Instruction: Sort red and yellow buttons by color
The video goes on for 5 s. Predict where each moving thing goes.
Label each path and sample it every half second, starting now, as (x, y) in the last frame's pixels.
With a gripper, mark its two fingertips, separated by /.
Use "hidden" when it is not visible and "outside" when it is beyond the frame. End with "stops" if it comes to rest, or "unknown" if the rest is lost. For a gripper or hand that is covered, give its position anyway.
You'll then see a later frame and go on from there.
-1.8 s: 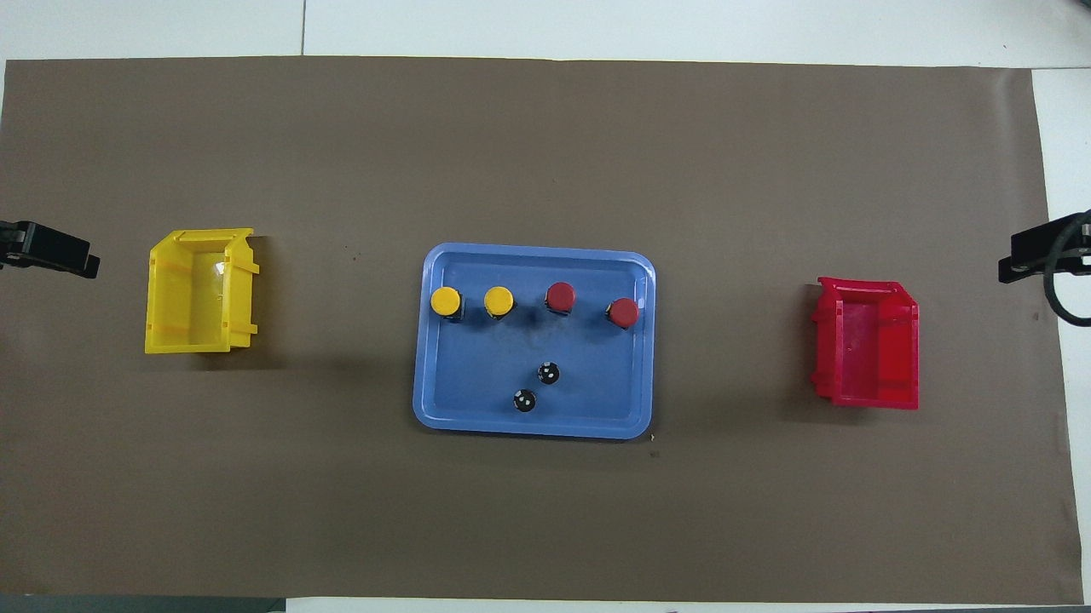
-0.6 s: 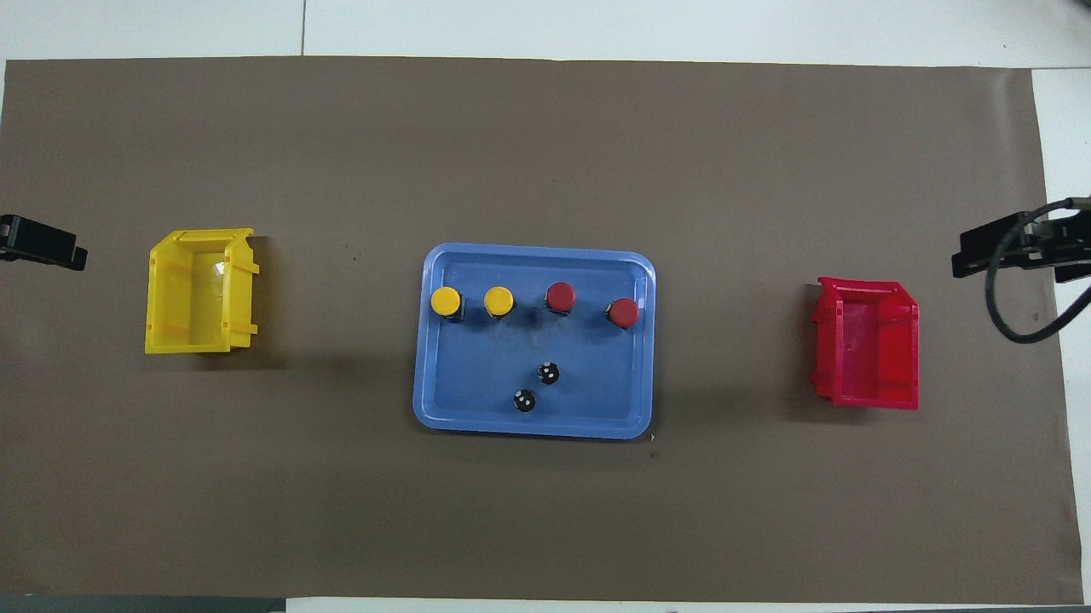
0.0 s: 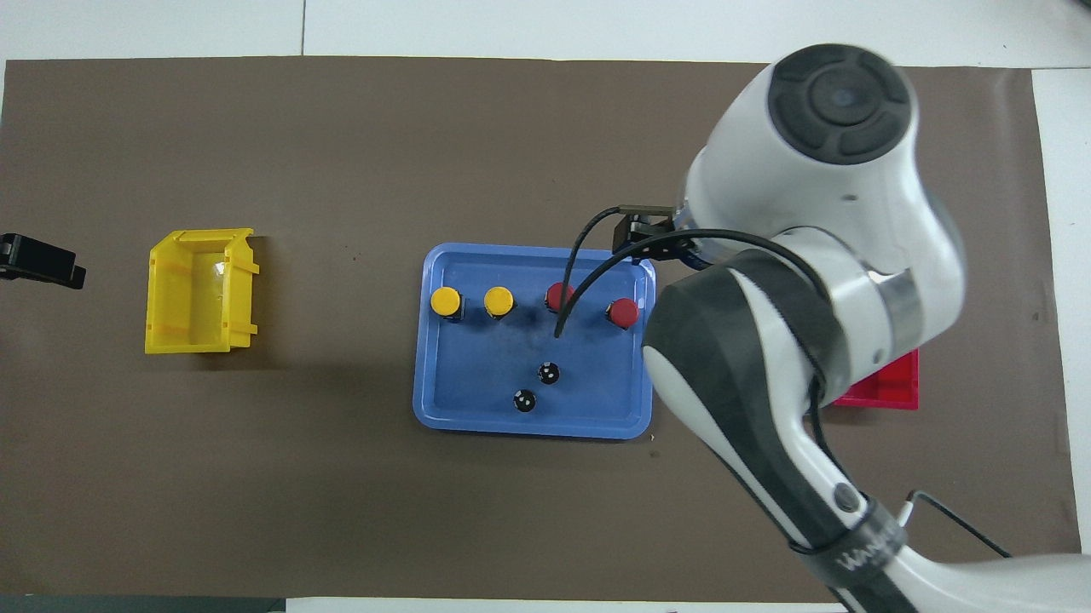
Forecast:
yellow button: (445, 301) (445, 301) (445, 301) (445, 301) (445, 301) (445, 301) (445, 301) (445, 302) (418, 302) (297, 294) (174, 284)
red button: (622, 312) (622, 312) hidden hidden hidden hidden (845, 293) (893, 340) (878, 357) (869, 365) (868, 368)
robot's left gripper: (71, 277)/outside (82, 296)/outside (95, 301)/(10, 299) (97, 295)/(11, 296) (100, 296)/(15, 298) (264, 273)/(183, 279) (465, 295)/(402, 301) (462, 295)/(417, 300) (448, 293)/(419, 297) (300, 278)/(267, 283) (169, 275)/(136, 283)
robot's right gripper: (717, 263)/(637, 255) (669, 304)/(602, 297) (656, 318)/(599, 313) (652, 313)/(601, 310) (637, 313)/(609, 311) (681, 267)/(651, 264) (882, 287)/(848, 287) (925, 336)/(894, 337) (902, 354)/(874, 356) (886, 361)/(858, 365) (884, 363)/(853, 367)

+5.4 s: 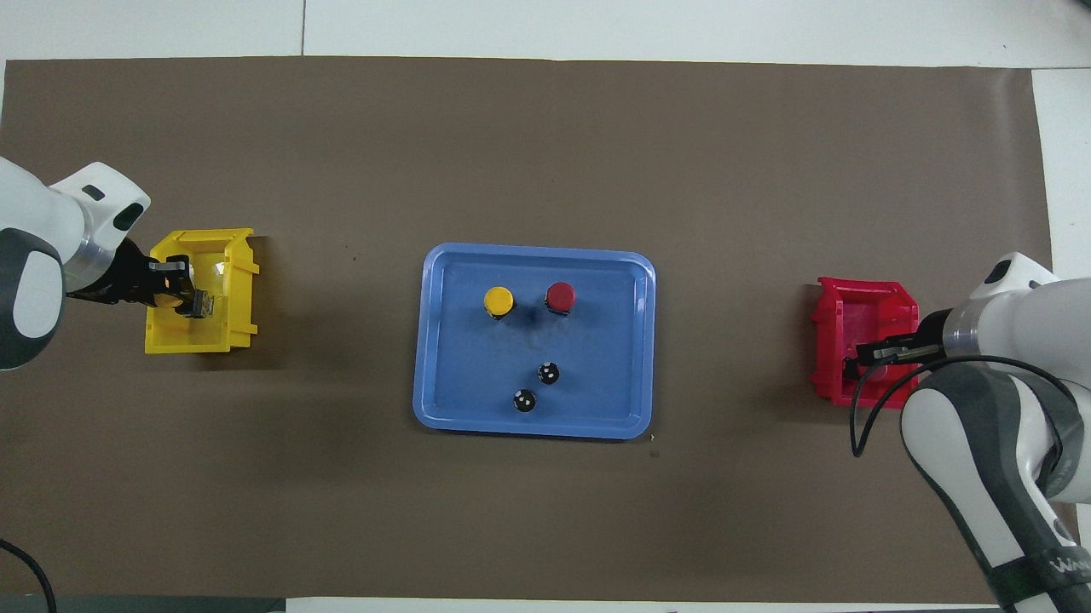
yellow button: (179, 301) (193, 315) (197, 317) (198, 317) (198, 317) (198, 317) (198, 317) hidden (198, 317) stops
red button: (559, 298) (559, 298) (559, 298) hidden hidden hidden hidden (850, 251) (869, 301) (872, 316) (865, 314)
robot's left gripper: (184, 292)/(153, 297) (204, 310)/(175, 315) (211, 308)/(167, 315) (177, 285)/(126, 292) (138, 286)/(53, 283) (115, 291)/(25, 280) (285, 274)/(206, 275) (465, 296)/(397, 301) (526, 312)/(462, 317) (520, 296)/(473, 302) (505, 301)/(477, 305)
robot's right gripper: (899, 345)/(861, 351) (847, 283)/(787, 286) (676, 249)/(603, 244) (590, 284)/(527, 276) (580, 299)/(530, 293) (574, 298)/(547, 295) (678, 238)/(647, 233) (914, 248)/(881, 246) (900, 305)/(872, 307) stops

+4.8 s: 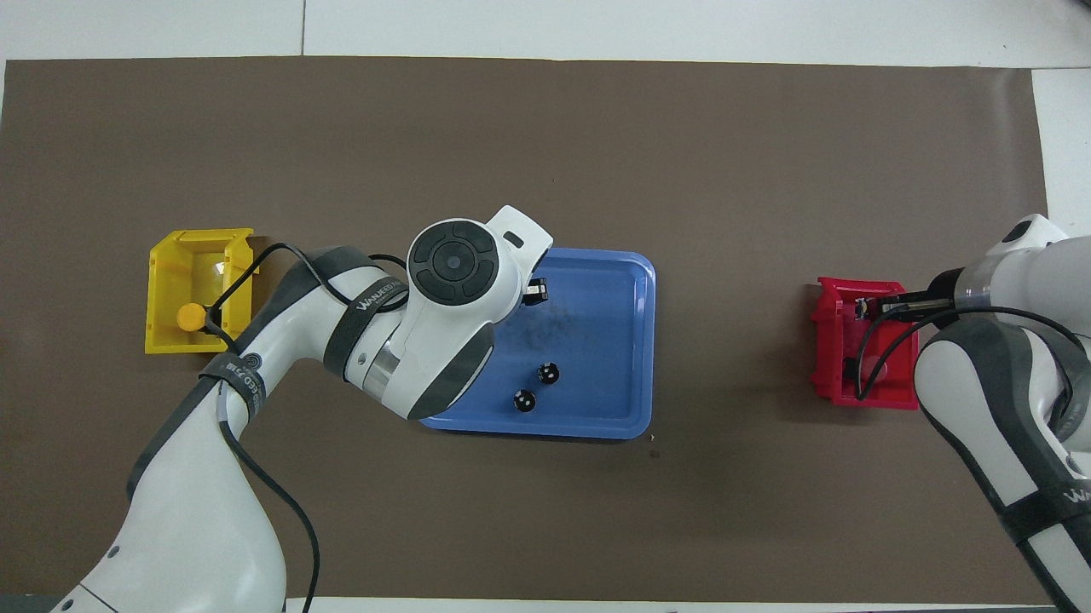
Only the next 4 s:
yellow button: hidden (429, 290) (189, 251) (141, 244) (171, 254) (188, 256) (198, 259) stops
robot's left gripper: (510, 298)/(482, 302) (431, 276)/(401, 282) (179, 236)/(144, 240) (136, 233)/(104, 235) (173, 248)/(143, 250) (192, 245)/(164, 247) (203, 247)/(163, 249) (183, 241)/(112, 236) (144, 237)/(60, 228)
robot's right gripper: (900, 307)/(872, 309) (884, 311)/(857, 313) (893, 306)/(853, 310) (955, 269)/(886, 275) (1068, 258)/(981, 258) outside/(1041, 261) outside/(1031, 265) outside/(1030, 275) outside/(1001, 269)

